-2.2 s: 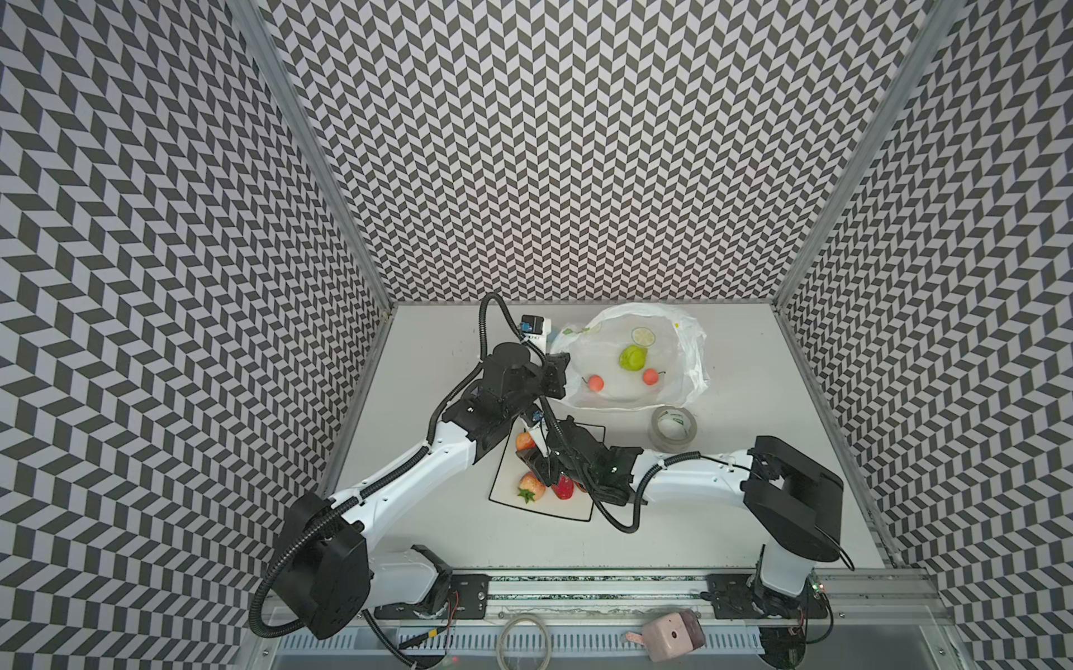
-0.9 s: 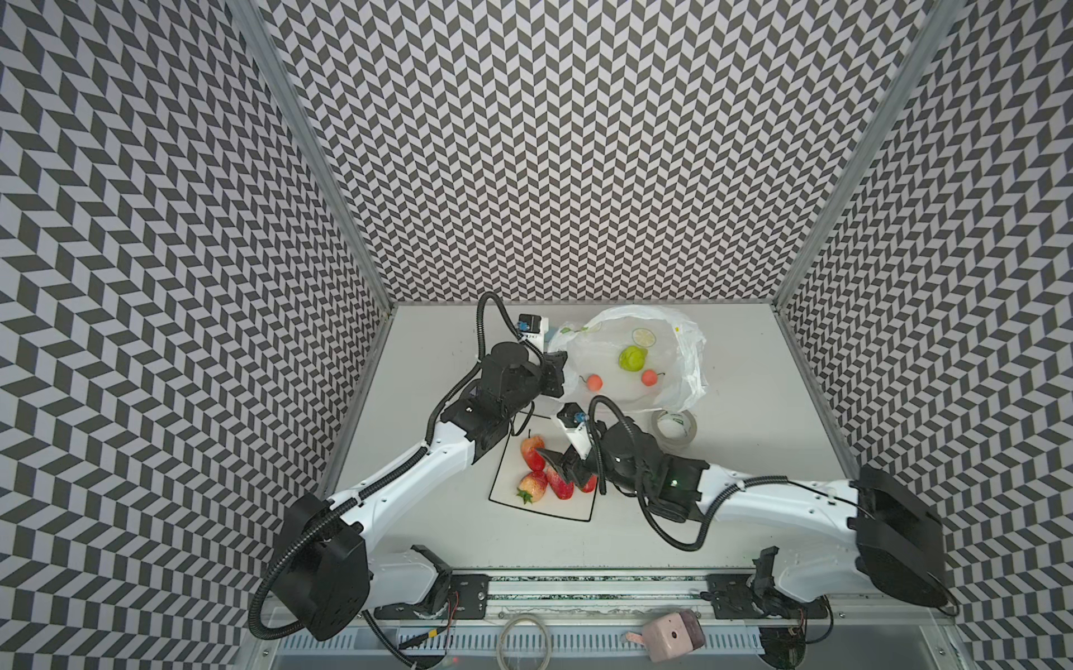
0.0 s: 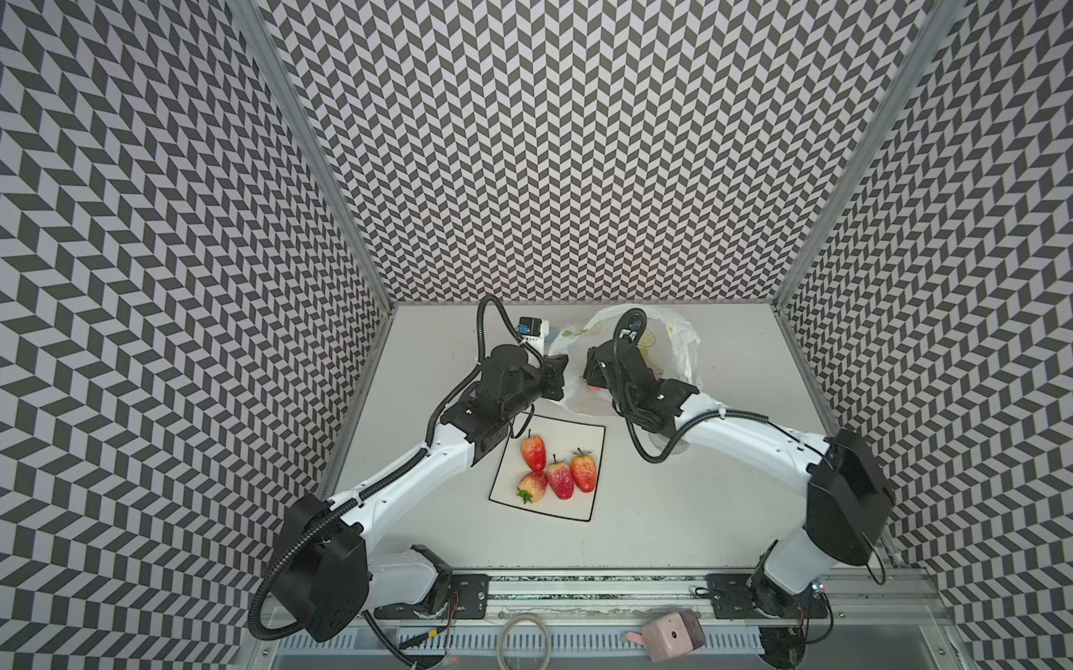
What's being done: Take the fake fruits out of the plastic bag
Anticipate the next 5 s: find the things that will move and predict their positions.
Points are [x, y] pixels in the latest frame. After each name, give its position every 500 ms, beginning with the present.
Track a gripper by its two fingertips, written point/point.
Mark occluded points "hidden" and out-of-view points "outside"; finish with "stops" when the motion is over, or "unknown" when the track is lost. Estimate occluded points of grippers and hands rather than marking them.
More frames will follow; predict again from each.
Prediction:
green pear: hidden hidden hidden hidden hidden hidden [612, 367] [590, 429] [573, 427] stops
right gripper: [585, 375]/[595, 355] [595, 360]/[610, 345] [604, 353]/[624, 345] [604, 353]/[622, 346] [606, 358]/[622, 347] [610, 363]/[622, 348] [602, 370]/[619, 359] [577, 442]/[597, 423] [558, 436]/[578, 420] stops

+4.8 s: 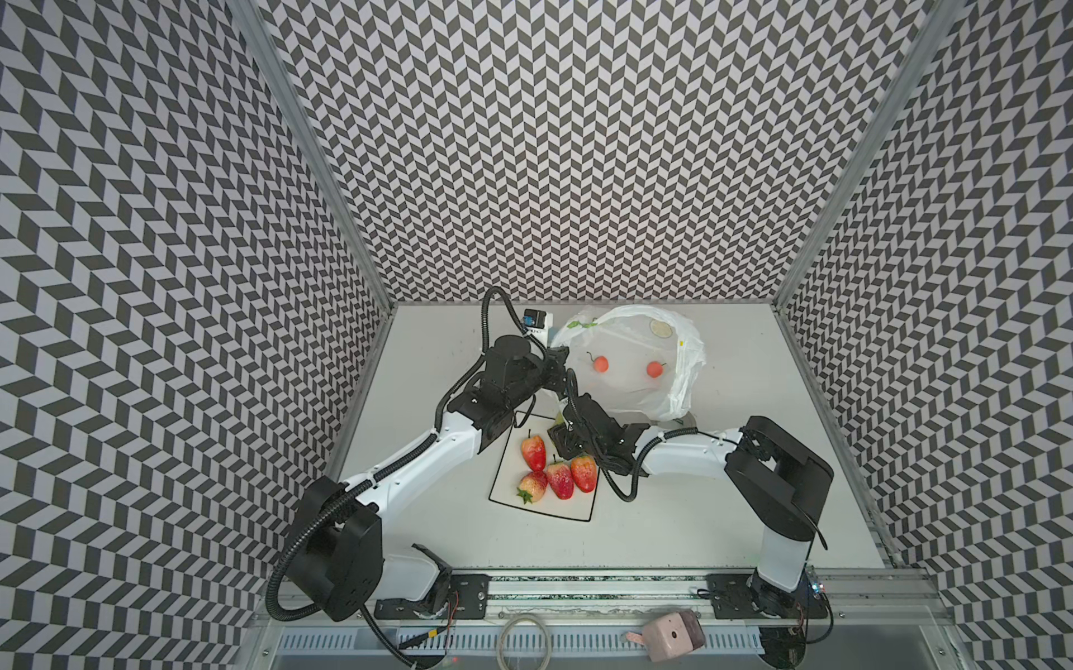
small red cherry: [599, 363] [599, 366] [599, 369] [599, 370] [602, 368] hidden hidden hidden hidden [629, 358] [625, 389]
right gripper: [548, 432]/[572, 417] [559, 431]/[583, 418] [574, 419]/[593, 406] [600, 380]/[604, 359] [610, 396]/[621, 377] [599, 381]/[609, 363] [594, 375]/[605, 361] [595, 374]/[605, 363] [604, 367]/[613, 357] [615, 358]/[627, 351] [611, 383]/[627, 376]

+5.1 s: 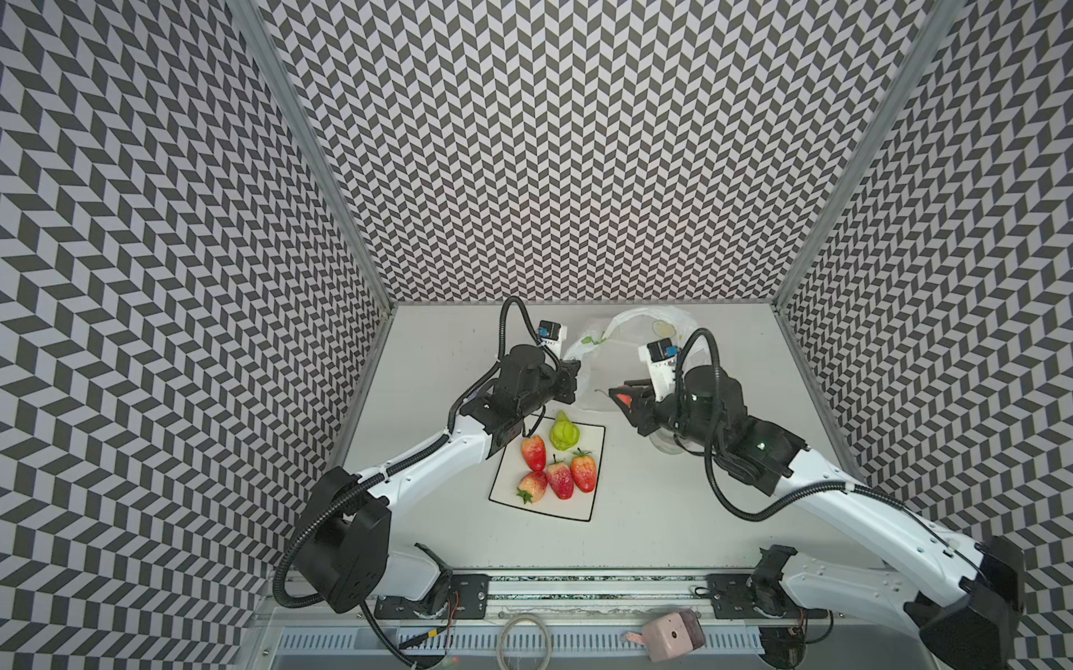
white plastic bag: [634, 358] [637, 360] [639, 360] [639, 360] [638, 360] [637, 359] [639, 358] [644, 355] [646, 353] [648, 353] [659, 350]
small red cherry: [624, 399] [578, 457] [565, 454] stops
small red cherry: hidden [667, 368] [666, 370] [664, 370] hidden hidden hidden hidden hidden hidden [632, 352]
right gripper: [609, 392]/[625, 385] [567, 461]/[582, 449] [557, 454]/[570, 446] [551, 450]/[570, 441] [581, 416]/[607, 403] [604, 384]/[620, 365] [614, 371]/[618, 350] [631, 360]/[640, 343] [634, 350]/[648, 338] [635, 353]/[647, 343] [630, 357]/[642, 346]

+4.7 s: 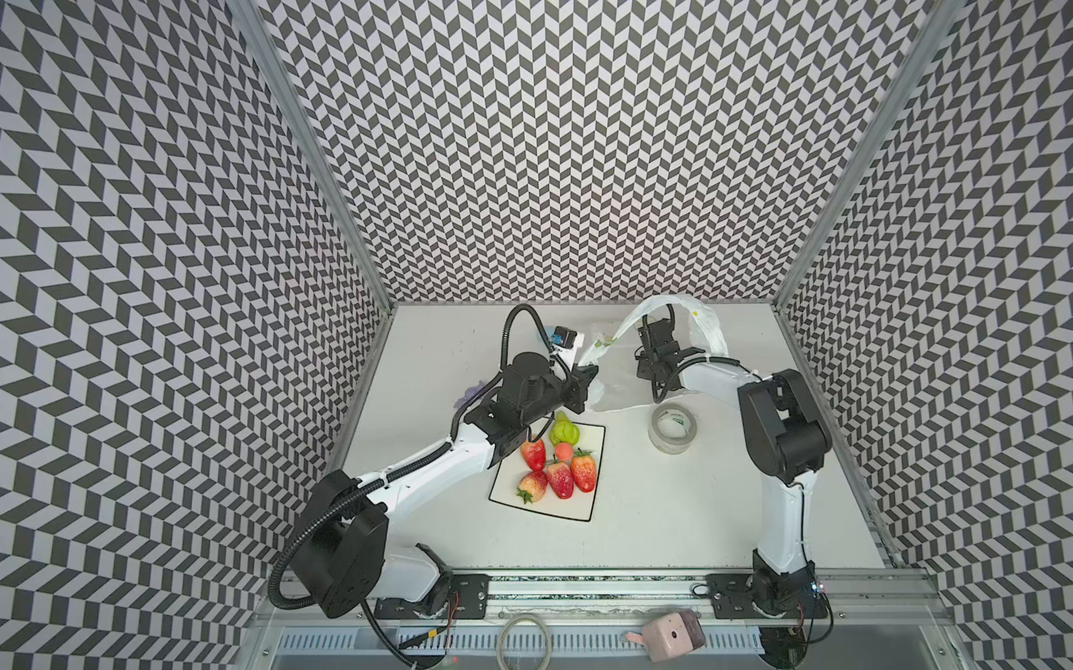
white plastic bag: [650, 353] [664, 348] [667, 358] [657, 357] [654, 363] [653, 361] [641, 361] [612, 364] [595, 361] stops
small red cherry: hidden [632, 352] [624, 365] hidden [621, 373] [611, 407] [581, 460] [544, 463] stops
left gripper: [597, 365]/[599, 370] [597, 363]/[599, 368] [600, 353]/[602, 358] [601, 341]/[603, 346] [596, 344]/[598, 349] [602, 346]/[604, 351] [603, 337]/[605, 342] [574, 323]/[576, 328] [570, 333]/[572, 338] [572, 334]/[574, 340] [576, 340]/[578, 345]
right gripper: [637, 357]/[647, 347] [625, 357]/[639, 345] [617, 372]/[632, 358] [609, 389]/[623, 377] [614, 381]/[634, 372] [604, 416]/[624, 405] [576, 471]/[592, 456] [541, 473]/[554, 457] [542, 471]/[554, 454] [570, 424]/[587, 421] [633, 339]/[641, 352]

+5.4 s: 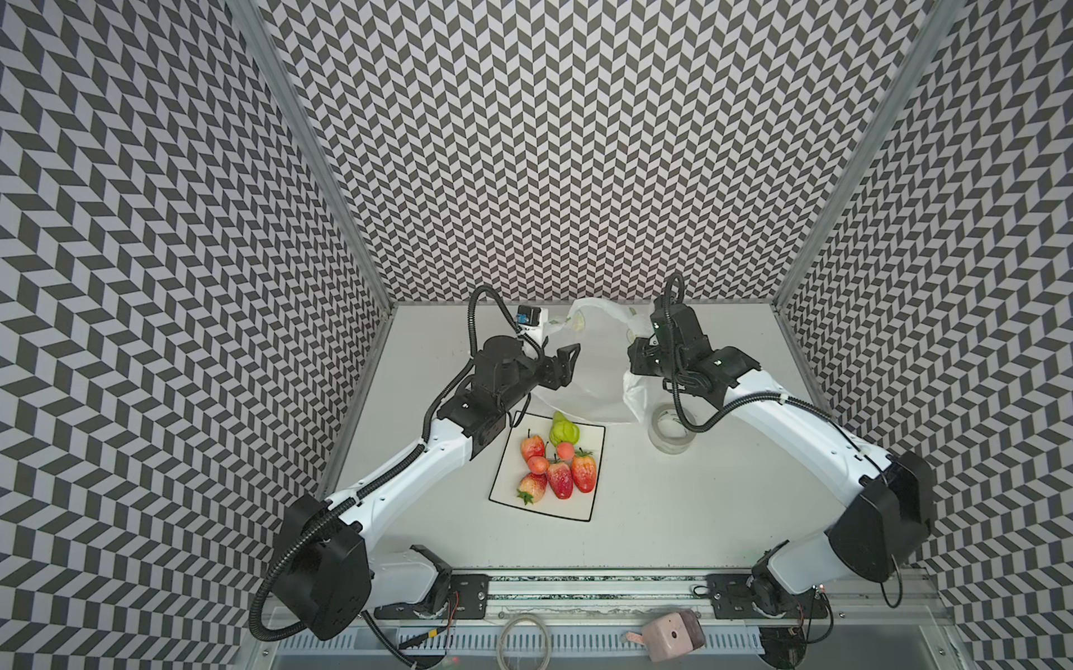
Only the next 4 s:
white plastic bag: [600, 360] [600, 363] [622, 345] [642, 338] [644, 348] stops
left gripper: [578, 343]/[580, 348] [599, 345]/[602, 352] [570, 312]/[572, 318] [505, 312]/[511, 332] [464, 342]/[480, 362] [441, 370]/[456, 382] [455, 391]/[466, 404] [461, 380]/[471, 397] [459, 377]/[469, 394]
right gripper: [629, 353]/[637, 342] [609, 353]/[617, 337] [637, 333]/[646, 318] [664, 335]/[676, 317] [706, 352]/[721, 323] [719, 404]/[729, 380] [708, 406]/[719, 377] stops

